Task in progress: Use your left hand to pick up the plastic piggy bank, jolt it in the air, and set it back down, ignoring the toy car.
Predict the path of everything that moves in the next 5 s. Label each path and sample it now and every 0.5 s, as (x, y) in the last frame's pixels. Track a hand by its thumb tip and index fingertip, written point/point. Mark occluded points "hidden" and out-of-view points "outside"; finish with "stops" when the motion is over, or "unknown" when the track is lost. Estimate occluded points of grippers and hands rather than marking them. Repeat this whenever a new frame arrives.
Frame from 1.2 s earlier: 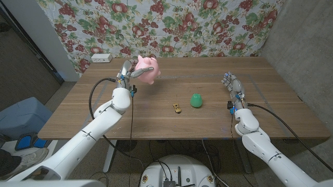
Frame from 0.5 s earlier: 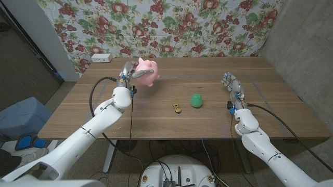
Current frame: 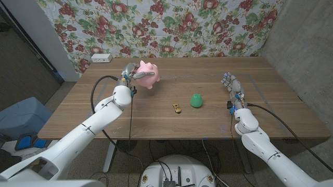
pink piggy bank: (147, 75) (147, 78) (147, 81) (147, 82) (147, 83) (148, 83) (148, 83) (148, 82) (149, 80) (151, 78) (153, 79)
left hand: (155, 73)/(141, 66) (155, 76)/(142, 69) (155, 79)/(143, 72) (156, 81)/(144, 73) (156, 82)/(144, 74) (156, 82)/(145, 74) (156, 82)/(145, 74) (156, 82)/(145, 73) (156, 78)/(145, 72) (156, 74)/(146, 71) (155, 73)/(145, 69)

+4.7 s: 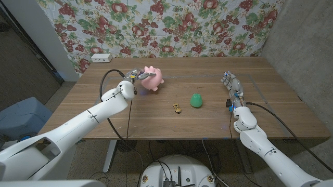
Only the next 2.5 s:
left hand: (156, 74)/(146, 71) (155, 73)/(144, 67) (156, 72)/(142, 62) (155, 69)/(140, 58) (152, 63)/(139, 57) (147, 60)/(139, 56)

